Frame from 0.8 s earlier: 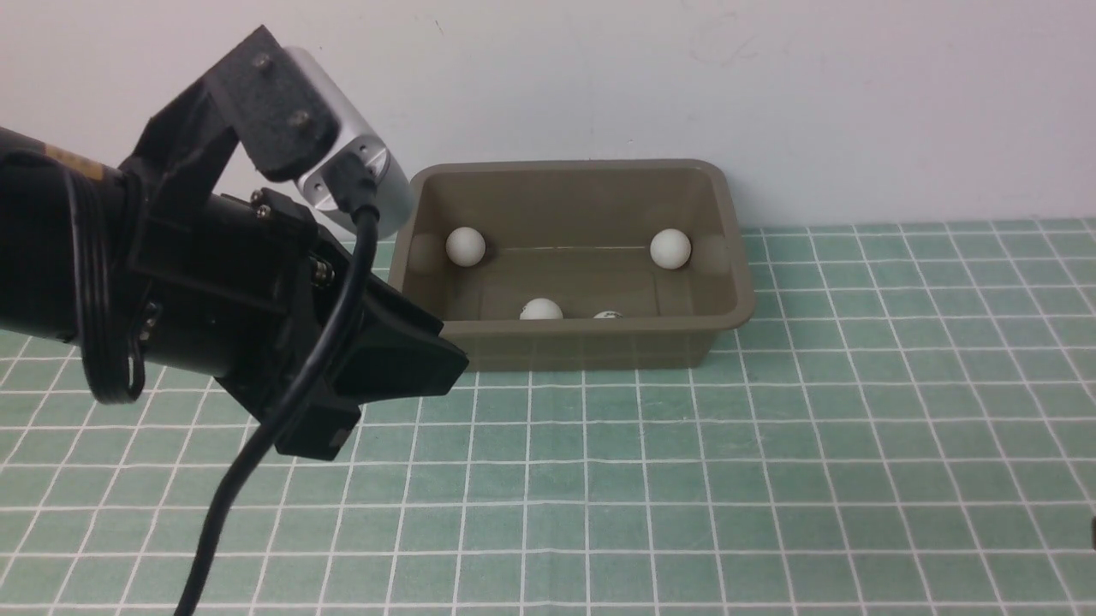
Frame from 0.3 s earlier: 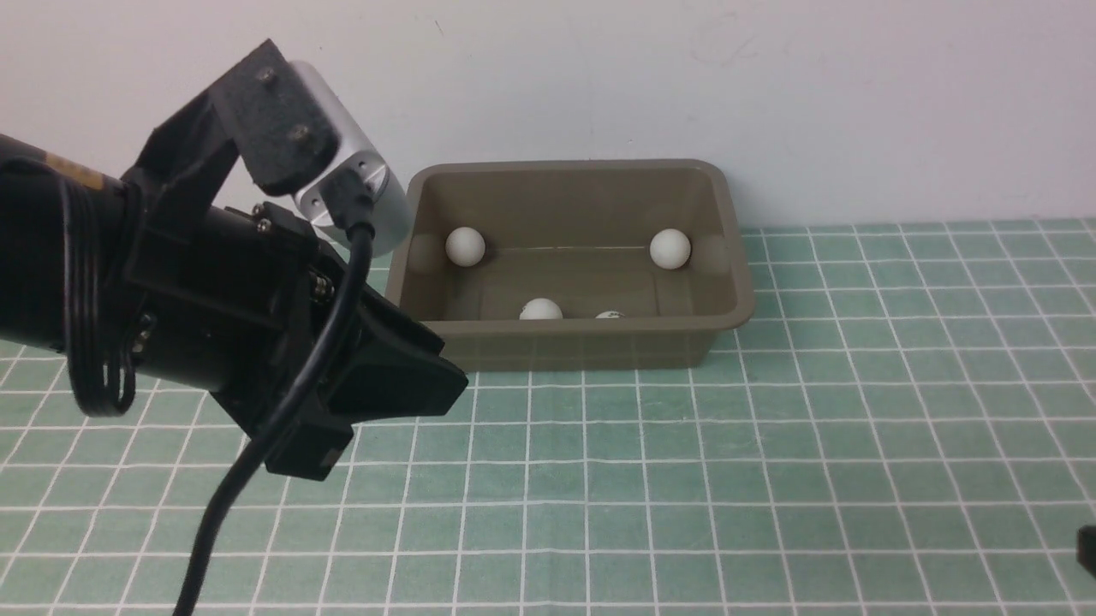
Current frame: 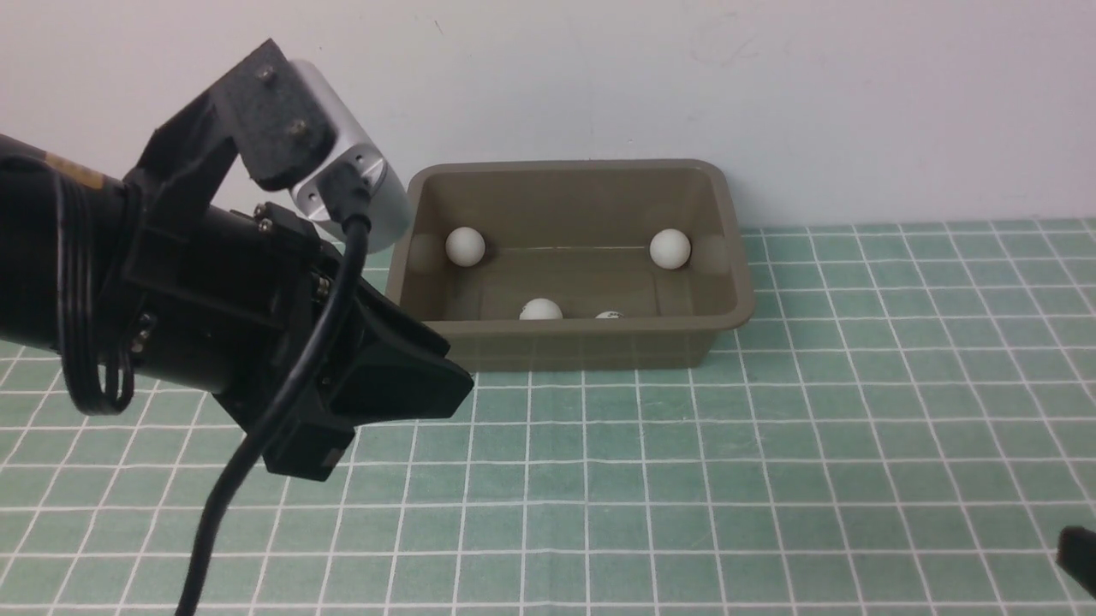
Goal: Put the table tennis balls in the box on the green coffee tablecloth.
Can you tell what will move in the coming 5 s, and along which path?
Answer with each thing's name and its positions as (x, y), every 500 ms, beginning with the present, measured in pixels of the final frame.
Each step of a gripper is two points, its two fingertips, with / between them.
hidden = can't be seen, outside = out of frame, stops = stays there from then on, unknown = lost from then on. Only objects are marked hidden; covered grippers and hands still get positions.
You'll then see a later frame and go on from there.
robot's left gripper: (444, 365)/(460, 393) (444, 365)/(460, 393) (444, 365)/(460, 393) (461, 325)/(480, 350) (493, 299)/(513, 321) (493, 260)/(513, 285) (422, 58)/(452, 73) (254, 23)/(294, 78) (167, 354)/(197, 419) (120, 463)/(158, 480) (21, 606)/(63, 609)
robot's right gripper: (1086, 535)/outside outside/(1061, 607) outside stops

